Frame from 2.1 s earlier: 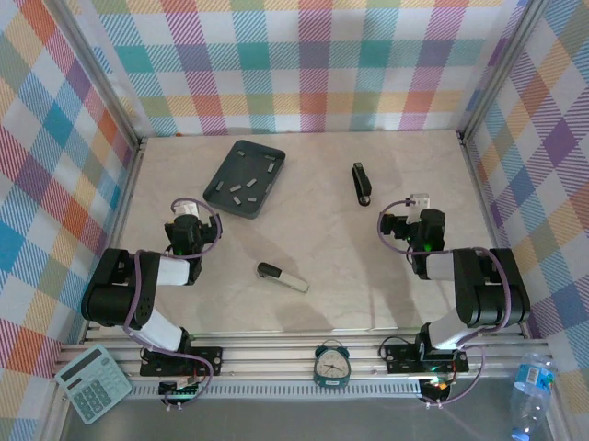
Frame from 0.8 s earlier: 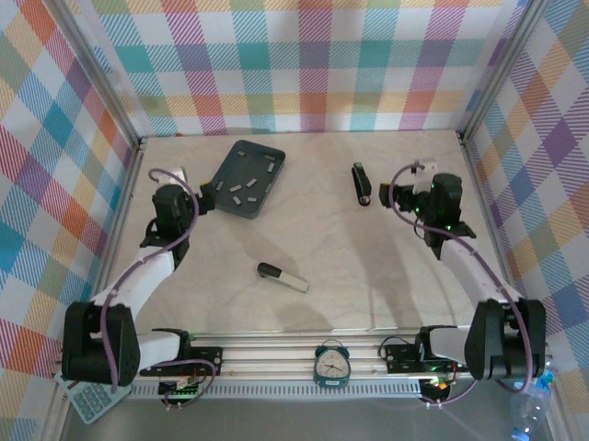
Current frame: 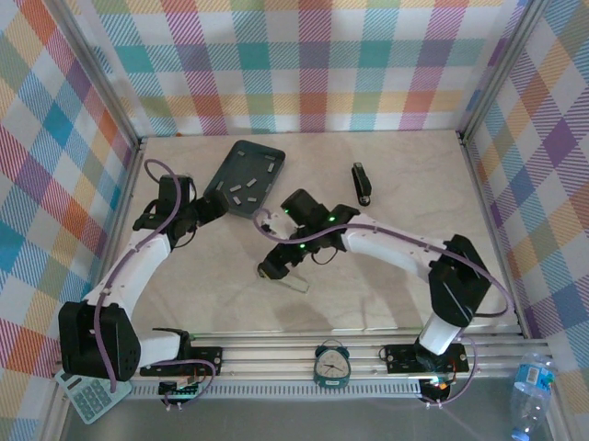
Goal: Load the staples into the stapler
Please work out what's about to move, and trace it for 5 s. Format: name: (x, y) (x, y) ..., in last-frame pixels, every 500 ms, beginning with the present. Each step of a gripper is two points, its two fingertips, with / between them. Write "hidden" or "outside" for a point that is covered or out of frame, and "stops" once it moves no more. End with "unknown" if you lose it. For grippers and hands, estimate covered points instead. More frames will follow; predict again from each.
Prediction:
beige stapler with black tip: (283, 277) (283, 277) (282, 275) (281, 272) (281, 271) (283, 272) (298, 275) (314, 274) (311, 268) (308, 262) (305, 259)
robot's left gripper: (196, 215)/(222, 203) (191, 215)/(218, 201) (193, 217)/(219, 203) (195, 221)/(220, 205) (202, 221)/(226, 206) (203, 220)/(228, 206) (205, 218)/(230, 205) (214, 218)/(238, 207) (223, 218)/(249, 210) (265, 227)/(291, 227) (293, 232)/(315, 236)
robot's right gripper: (266, 269)/(282, 250) (255, 283)/(271, 265) (250, 272)/(268, 252) (249, 264)/(267, 247) (255, 263)/(267, 253) (261, 259)/(268, 255) (298, 252)/(305, 253) (311, 248)/(318, 250) (300, 230)/(314, 236) (330, 223)/(344, 229) (345, 235)/(359, 242)

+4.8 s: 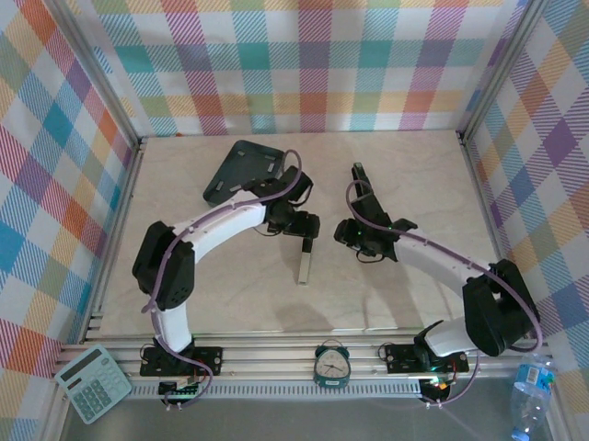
beige stapler with black tip: (306, 259) (304, 259) (300, 258) (298, 257) (301, 256) (302, 255) (300, 254) (299, 245) (302, 229) (308, 212) (309, 214)
robot's left gripper: (286, 229)/(311, 232) (294, 240)/(313, 245) (298, 240)/(307, 243) (302, 237)/(310, 240) (311, 240)/(314, 246) (312, 239)/(312, 247) (310, 241)/(311, 249) (303, 224)/(305, 232) (303, 190)/(307, 198) (302, 177)/(306, 185) (302, 181)/(306, 189)
robot's right gripper: (340, 234)/(354, 241) (348, 234)/(362, 241) (349, 231)/(363, 238) (342, 227)/(356, 230) (324, 243)/(334, 233) (320, 249)/(326, 239) (320, 246)/(324, 240) (328, 249)/(333, 246) (321, 258)/(325, 256) (316, 257)/(321, 254) (321, 232)/(333, 224)

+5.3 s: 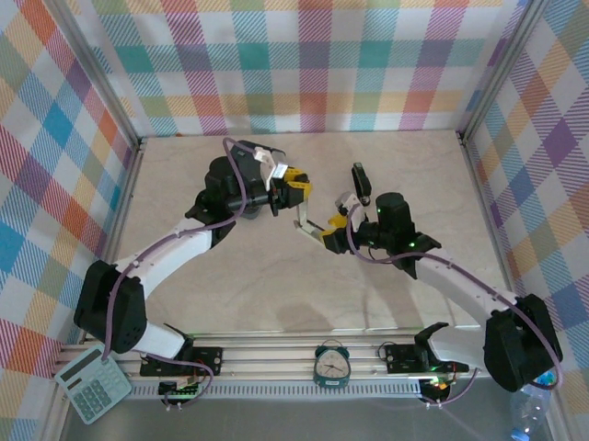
beige stapler with black tip: (310, 216) (311, 208) (311, 201) (314, 204) (318, 211) (322, 216) (324, 214) (318, 223) (311, 233) (305, 240) (301, 245)
robot's left gripper: (308, 178)/(312, 186) (311, 166)/(315, 173) (313, 159)/(317, 166) (316, 164)/(320, 170) (316, 169)/(320, 176) (320, 174)/(322, 181) (320, 171)/(322, 178) (307, 165)/(315, 177) (255, 196)/(278, 199) (228, 227)/(254, 217) (228, 244)/(253, 233)
robot's right gripper: (320, 235)/(328, 223) (314, 247)/(318, 238) (308, 244)/(313, 234) (309, 241)/(314, 230) (325, 231)/(330, 216) (322, 226)/(324, 210) (319, 226)/(319, 217) (323, 222)/(323, 219) (320, 240)/(321, 237) (307, 246)/(307, 243) (302, 250)/(303, 247)

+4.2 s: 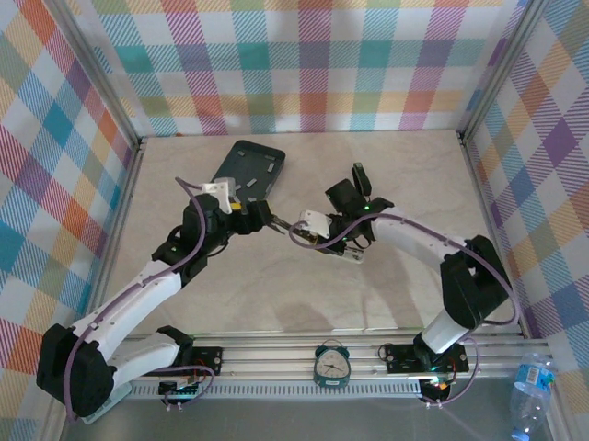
beige stapler with black tip: (308, 236) (304, 241) (299, 247) (294, 252) stops
black stapler: (362, 184) (362, 184) (362, 184) (362, 184) (362, 184) (361, 184) (361, 185) (361, 185) (361, 185) (360, 185) (348, 190)
robot's left gripper: (240, 205)/(265, 203) (230, 236)/(254, 225) (228, 247)/(253, 236) (227, 242)/(253, 231) (229, 234)/(255, 223) (229, 230)/(255, 219) (231, 223)/(256, 212) (233, 218)/(259, 207) (236, 212)/(262, 203) (237, 210)/(263, 201) (243, 196)/(269, 194)
robot's right gripper: (317, 245)/(317, 242) (304, 246)/(304, 243) (302, 251)/(302, 248) (296, 249)/(297, 238) (319, 183)/(331, 177) (358, 191)/(375, 190) (357, 188)/(370, 187) (357, 185)/(369, 184) (357, 186)/(369, 185) (359, 191)/(367, 190) (356, 202)/(362, 200)

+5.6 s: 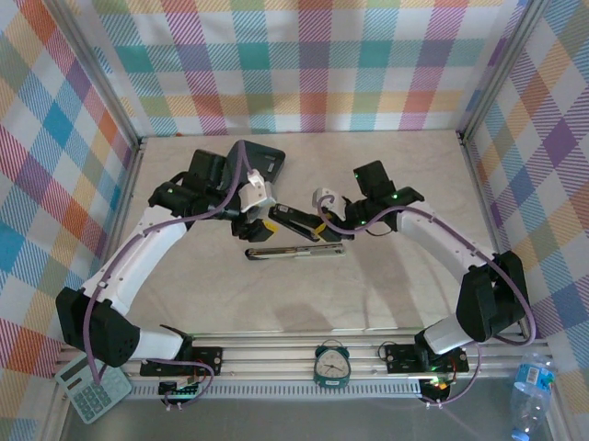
black stapler: (297, 222) (293, 233) (293, 232) (299, 227) (305, 221) (311, 215) (310, 216) (307, 226) (302, 234) (300, 233) (296, 221)
robot's left gripper: (274, 205)/(278, 229) (287, 221)/(284, 242) (287, 226)/(286, 234) (290, 219)/(290, 227) (299, 210)/(297, 218) (299, 210)/(297, 217) (299, 209)/(297, 217) (298, 200)/(297, 221) (316, 221)/(312, 243) (316, 227)/(315, 235) (301, 204)/(300, 212)
robot's right gripper: (315, 231)/(316, 223) (310, 241)/(310, 232) (309, 240)/(308, 231) (324, 231)/(330, 207) (324, 234)/(327, 213) (323, 232)/(324, 218) (320, 231)/(321, 222) (323, 241)/(325, 232) (317, 247)/(318, 237) (316, 246)/(318, 236) (318, 241)/(319, 231)

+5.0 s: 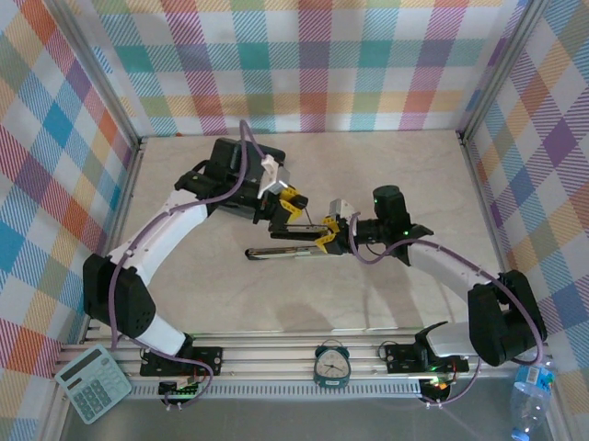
black stapler: (296, 221) (290, 204) (285, 189) (283, 186) (281, 182) (279, 179) (279, 179) (280, 179) (281, 179) (283, 183) (289, 186)
robot's left gripper: (301, 203)/(300, 211) (270, 168)/(273, 175) (262, 146)/(266, 149) (248, 127)/(254, 131) (255, 135)/(260, 141) (264, 137)/(269, 144) (267, 133)/(271, 140) (269, 142)/(274, 148) (274, 142)/(278, 148) (276, 143)/(280, 149) (280, 150)/(283, 156)
robot's right gripper: (318, 240)/(319, 231) (315, 233)/(316, 224) (312, 230)/(313, 221) (312, 236)/(316, 223) (310, 218)/(314, 204) (291, 218)/(293, 203) (284, 226)/(285, 211) (303, 216)/(307, 197) (288, 223)/(291, 209) (297, 223)/(300, 209) (304, 203)/(307, 187)

